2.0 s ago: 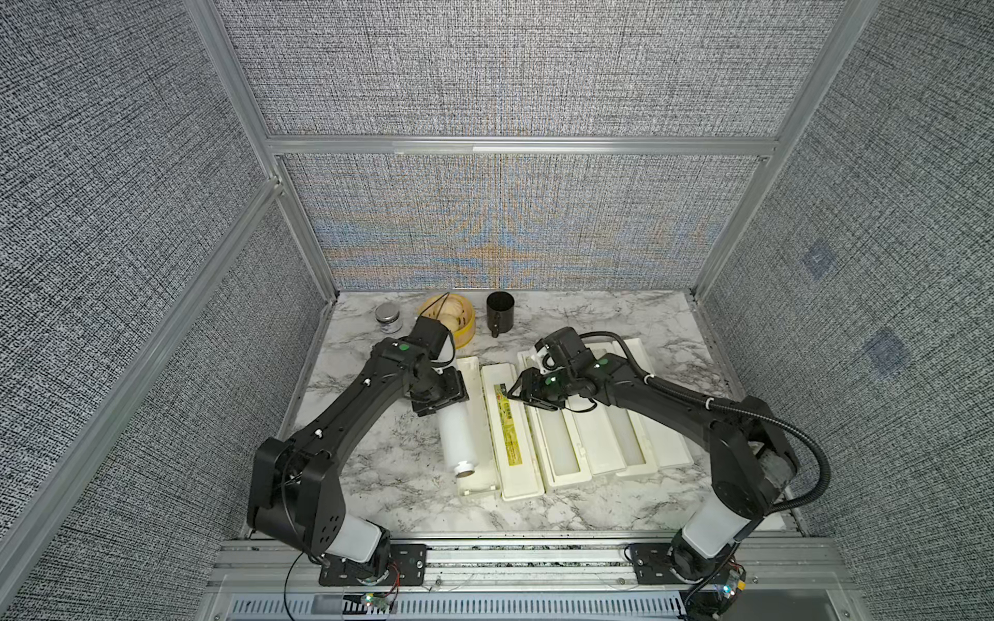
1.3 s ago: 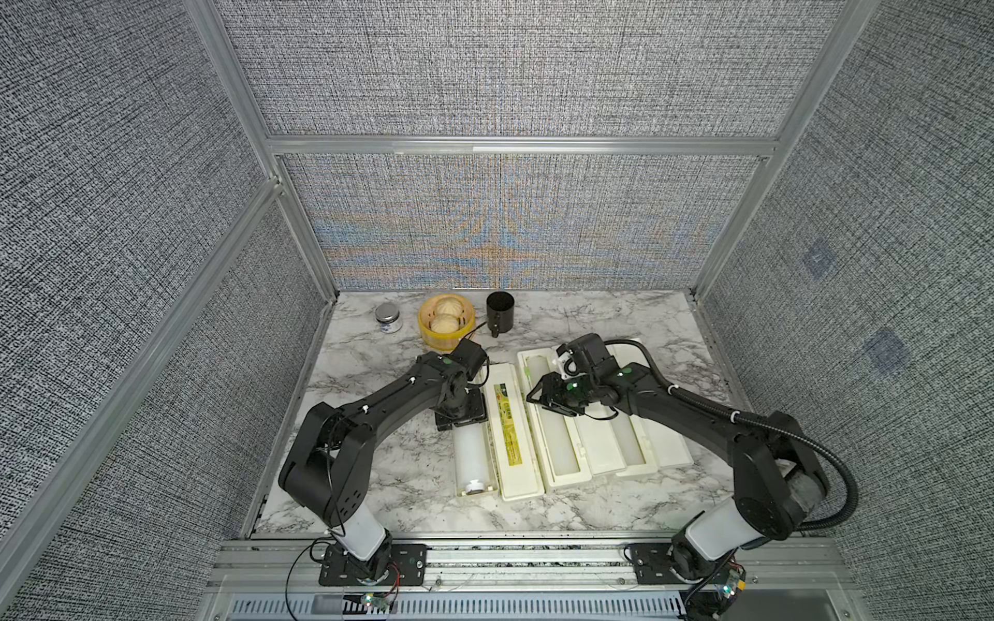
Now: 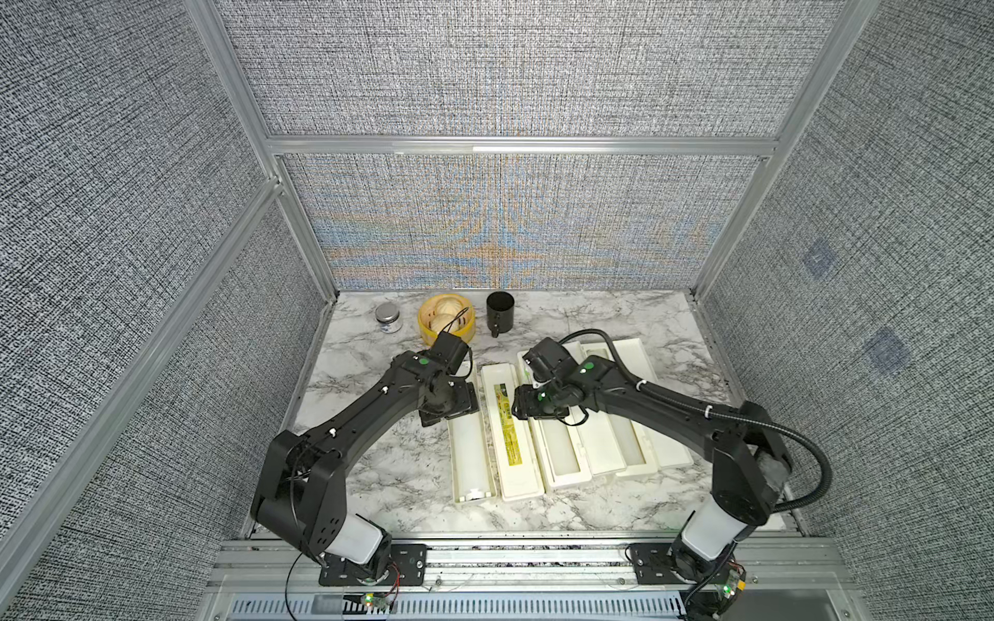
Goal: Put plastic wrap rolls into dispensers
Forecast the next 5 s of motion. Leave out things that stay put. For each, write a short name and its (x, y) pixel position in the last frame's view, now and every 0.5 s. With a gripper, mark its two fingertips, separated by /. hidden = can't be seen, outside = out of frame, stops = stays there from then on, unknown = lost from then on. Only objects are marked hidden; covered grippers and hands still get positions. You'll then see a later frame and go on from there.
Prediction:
white plastic wrap roll: (467, 433) (464, 432) (459, 432) (454, 432) (449, 432) (448, 432) (453, 431) (471, 430) hidden hidden hidden
cream dispenser with yellow label: (491, 430) (489, 431) (486, 432) (480, 433) (471, 435) (471, 435) (477, 432) (491, 422) (486, 426) stops
robot's left gripper: (441, 418)/(472, 408) (429, 434)/(451, 429) (437, 429)/(442, 428) (429, 431)/(432, 430) (421, 435)/(431, 431) (417, 436)/(430, 432) (430, 445)/(439, 441) (450, 441)/(461, 434) (426, 429)/(441, 418) (434, 412)/(453, 394) (447, 414)/(464, 396)
robot's right gripper: (512, 411)/(535, 411) (495, 415)/(532, 408) (486, 427)/(522, 422) (488, 433)/(524, 427) (477, 435)/(515, 427) (473, 444)/(510, 437) (486, 438)/(519, 432) (487, 410)/(520, 402) (468, 426)/(502, 417) (462, 435)/(496, 427) (459, 436)/(495, 428)

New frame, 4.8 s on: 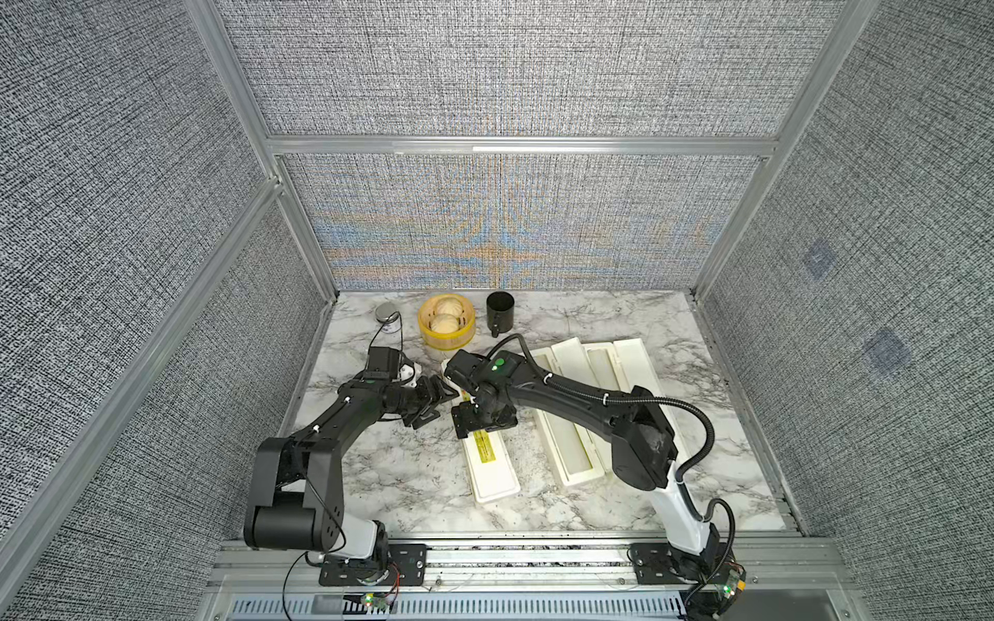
robot's left gripper: (440, 413)/(457, 395) (454, 415)/(467, 399) (457, 416)/(469, 401) (456, 426)/(470, 409) (454, 450)/(468, 430) (462, 452)/(475, 432) (463, 455)/(477, 434) (465, 452)/(479, 431) (467, 450)/(480, 429) (468, 460)/(482, 440) (468, 459)/(481, 440)
robot's right gripper: (460, 435)/(495, 428) (457, 438)/(496, 429) (468, 439)/(507, 430) (471, 460)/(505, 459) (474, 453)/(506, 455) (474, 454)/(507, 455) (473, 460)/(506, 461) (473, 455)/(507, 455) (477, 453)/(511, 453) (482, 472)/(515, 471) (482, 470)/(512, 472)

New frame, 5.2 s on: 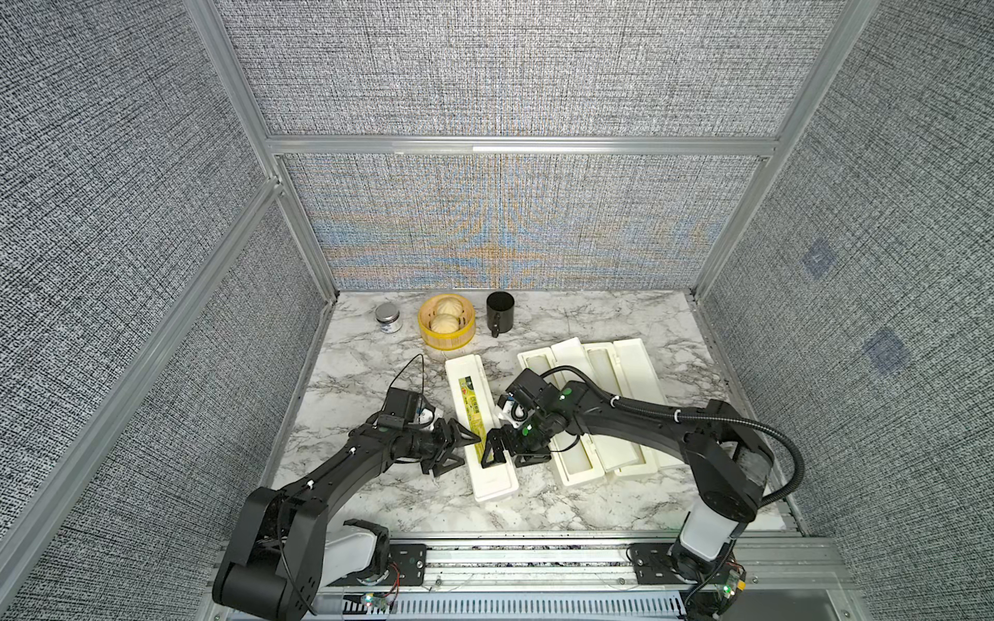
robot's left gripper: (465, 461)/(479, 441) (467, 461)/(481, 442) (471, 462)/(484, 445) (474, 471)/(486, 455) (460, 451)/(476, 433) (459, 406)/(472, 389) (465, 398)/(474, 383) (459, 396)/(470, 380) (446, 413)/(457, 397) stops
robot's right gripper: (483, 466)/(515, 466) (486, 475)/(519, 473) (483, 476)/(515, 476) (487, 483)/(512, 485) (487, 448)/(519, 450) (474, 402)/(502, 406) (471, 395)/(495, 402) (477, 401)/(512, 399) (466, 426)/(503, 420) (466, 430)/(503, 423) (457, 428)/(493, 424)

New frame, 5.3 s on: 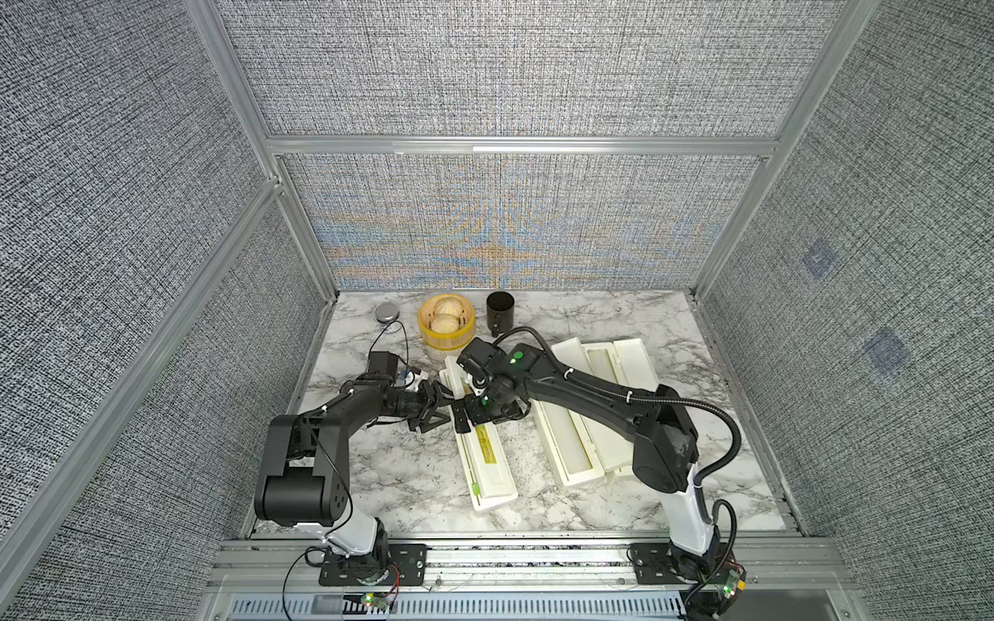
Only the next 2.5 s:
robot's left gripper: (451, 418)/(462, 400) (452, 421)/(463, 403) (440, 398)/(455, 384) (372, 373)/(411, 365) (362, 385)/(402, 380) (366, 378)/(404, 374)
robot's right gripper: (458, 429)/(495, 419) (489, 421)/(525, 418) (541, 405)/(578, 403) (625, 381)/(666, 382) (640, 384)/(680, 388) (626, 367)/(663, 367)

